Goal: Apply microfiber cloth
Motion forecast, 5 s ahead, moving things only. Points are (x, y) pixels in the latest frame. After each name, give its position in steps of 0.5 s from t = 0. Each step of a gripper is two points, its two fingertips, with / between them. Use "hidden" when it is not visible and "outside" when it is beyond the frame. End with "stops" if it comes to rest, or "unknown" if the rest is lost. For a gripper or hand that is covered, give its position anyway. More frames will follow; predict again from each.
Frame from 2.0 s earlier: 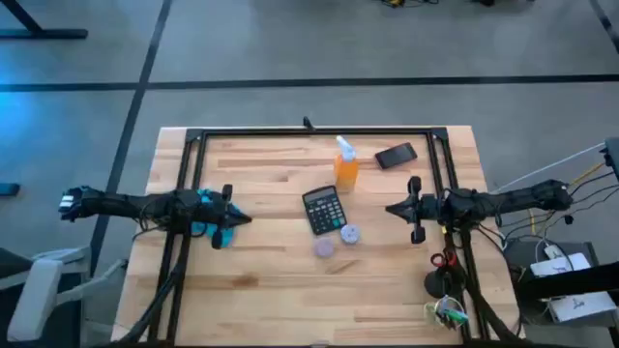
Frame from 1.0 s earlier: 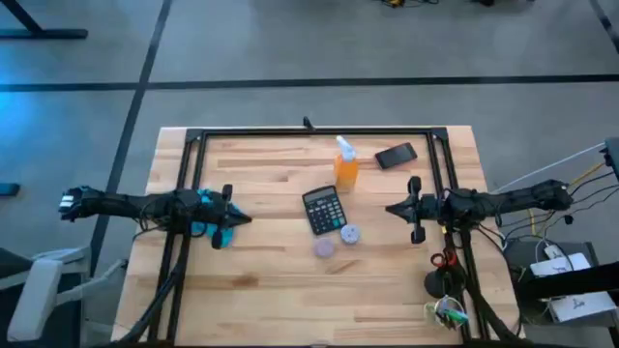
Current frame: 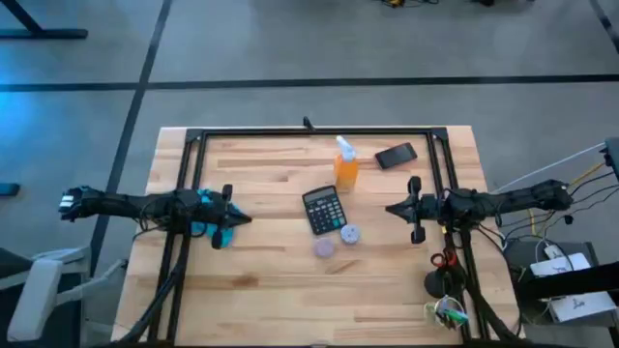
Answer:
smartphone with pink back: (396, 156) (396, 156) (396, 156) (396, 156) (396, 156) (395, 161) (390, 185) (385, 210) (374, 240) (353, 271) (348, 284)
left gripper: (252, 218)/(252, 220) (252, 218)/(252, 220) (252, 218)/(252, 220) (252, 218)/(252, 220) (252, 217)/(252, 218) (252, 211)/(252, 213) (258, 221)/(257, 223) (263, 232)/(262, 234) (272, 235)/(271, 237) (283, 251)/(283, 253) (295, 274)/(294, 276)
right gripper: (385, 208)/(385, 210) (385, 207)/(385, 210) (385, 203)/(385, 206) (387, 186)/(387, 189) (395, 171)/(391, 177) (398, 157)/(393, 172) (391, 182)/(389, 193) (384, 206)/(385, 215) (372, 237)/(376, 243) (351, 269)/(355, 275) (345, 282)/(349, 287)

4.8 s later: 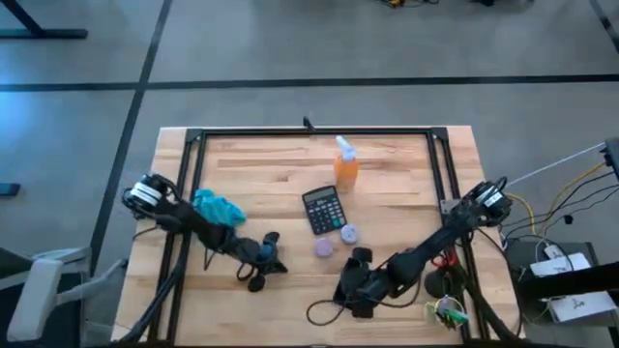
smartphone with pink back: (348, 284) (347, 284) (347, 284) (340, 282) (338, 282) (338, 284) (325, 279) (304, 269) (283, 258) (270, 252) (266, 250)
left gripper: (288, 270)/(287, 272) (305, 281)/(304, 283) (319, 292)/(318, 294) (324, 295)/(323, 297) (326, 296)/(325, 298) (325, 295)/(324, 297) (317, 283)/(316, 289) (303, 266)/(303, 279) (290, 249)/(290, 268) (284, 244)/(284, 259) (283, 247)/(282, 254)
right gripper: (345, 281)/(349, 287) (345, 283)/(349, 288) (346, 282)/(350, 287) (339, 280)/(343, 285) (336, 281)/(340, 285) (334, 282)/(338, 287) (321, 276)/(324, 281) (300, 265)/(302, 271) (280, 254)/(280, 260) (267, 248)/(267, 254) (264, 245)/(265, 254)

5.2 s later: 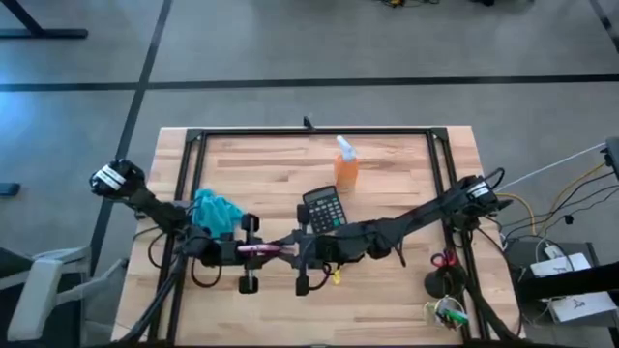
smartphone with pink back: (266, 249) (276, 248) (279, 249) (307, 247) (346, 235) (382, 202) (373, 183) (357, 180) (349, 175) (343, 174) (347, 182)
orange spray bottle: (345, 168) (345, 168) (345, 168) (345, 168) (345, 168) (345, 168) (344, 167) (328, 169) (312, 170) (309, 171) (303, 174)
left gripper: (282, 247)/(281, 253) (289, 247)/(289, 252) (292, 243)/(292, 256) (280, 238)/(280, 249) (279, 225)/(281, 232) (280, 204)/(284, 209) (281, 195)/(285, 200) (282, 192)/(287, 198) (283, 190)/(288, 195) (283, 184)/(288, 192) (276, 171)/(283, 182)
right gripper: (264, 244)/(266, 254) (269, 242)/(270, 255) (271, 245)/(272, 254) (288, 243)/(289, 251) (326, 233)/(328, 240) (372, 202)/(371, 207) (366, 181)/(364, 187) (343, 175)/(341, 181) (331, 168)/(330, 173) (327, 166)/(326, 172) (330, 176)/(329, 182)

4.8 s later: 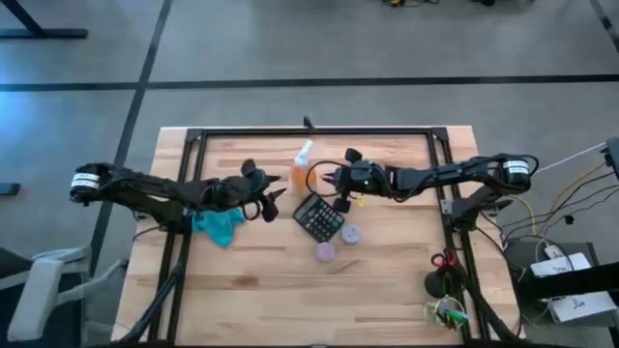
smartphone with pink back: (340, 180) (357, 185) (357, 176) (346, 172) (342, 173) (347, 165) (352, 158) (354, 155) (352, 158) stops
left gripper: (281, 177)/(287, 189) (269, 162)/(277, 172) (275, 160)/(278, 166) (284, 154)/(286, 163) (295, 163)/(293, 177) (294, 162)/(294, 174) (293, 158)/(294, 169) (292, 147)/(294, 160) (300, 147)/(298, 164) stops
right gripper: (323, 174)/(322, 180) (341, 180)/(340, 185) (341, 170)/(340, 176) (329, 165)/(327, 171) (325, 163)/(324, 169) (330, 155)/(329, 161) (335, 148)/(333, 153) stops

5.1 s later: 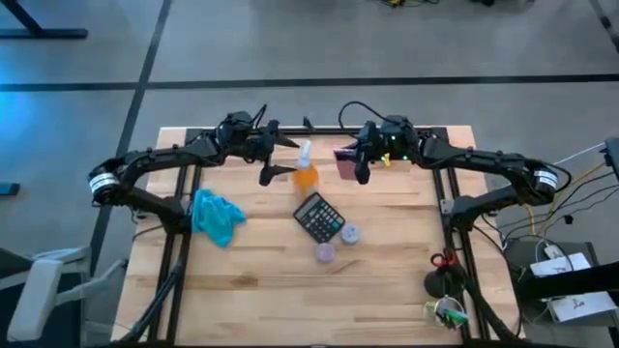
smartphone with pink back: (350, 162) (344, 159) (341, 149) (337, 143) (337, 145) (337, 149) (336, 152) (337, 154) (336, 147) (332, 130) (324, 127)
left gripper: (301, 147)/(298, 169) (300, 154)/(294, 177) (307, 144)/(301, 168) (312, 136)/(305, 161) (304, 140)/(300, 164) (304, 152)/(299, 176) (308, 153)/(303, 177) (311, 146)/(308, 172) (315, 145)/(312, 170) (320, 151)/(313, 175) (319, 150)/(314, 172)
right gripper: (338, 149)/(338, 155) (332, 145)/(332, 151) (329, 135)/(328, 141) (324, 130)/(323, 135) (323, 132)/(323, 138) (322, 137)/(321, 142) (322, 141)/(321, 146) (323, 143)/(322, 149) (322, 136)/(322, 142) (319, 117)/(319, 123) (311, 114)/(310, 121)

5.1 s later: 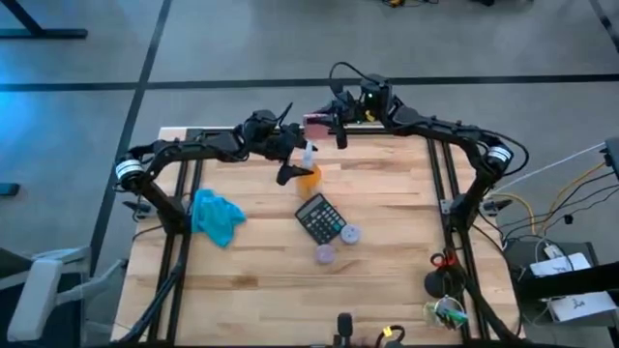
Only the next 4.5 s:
smartphone with pink back: (322, 127) (320, 123) (319, 123) (319, 119) (322, 97) (327, 109) (331, 128) (332, 138) (328, 133) (325, 128)
left gripper: (318, 150)/(314, 172) (318, 151)/(315, 172) (318, 152)/(315, 171) (317, 153)/(315, 170) (316, 154)/(315, 168) (316, 154)/(314, 170) (316, 154)/(312, 172) (314, 155)/(310, 175) (312, 158)/(306, 179) (310, 160)/(302, 182)
right gripper: (309, 114)/(309, 121) (309, 111)/(307, 118) (308, 109)/(306, 116) (308, 103)/(306, 110) (316, 79)/(313, 87) (320, 93)/(319, 101) (323, 117)/(324, 123) (324, 131)/(327, 136) (323, 130)/(326, 134) (321, 128)/(325, 131)

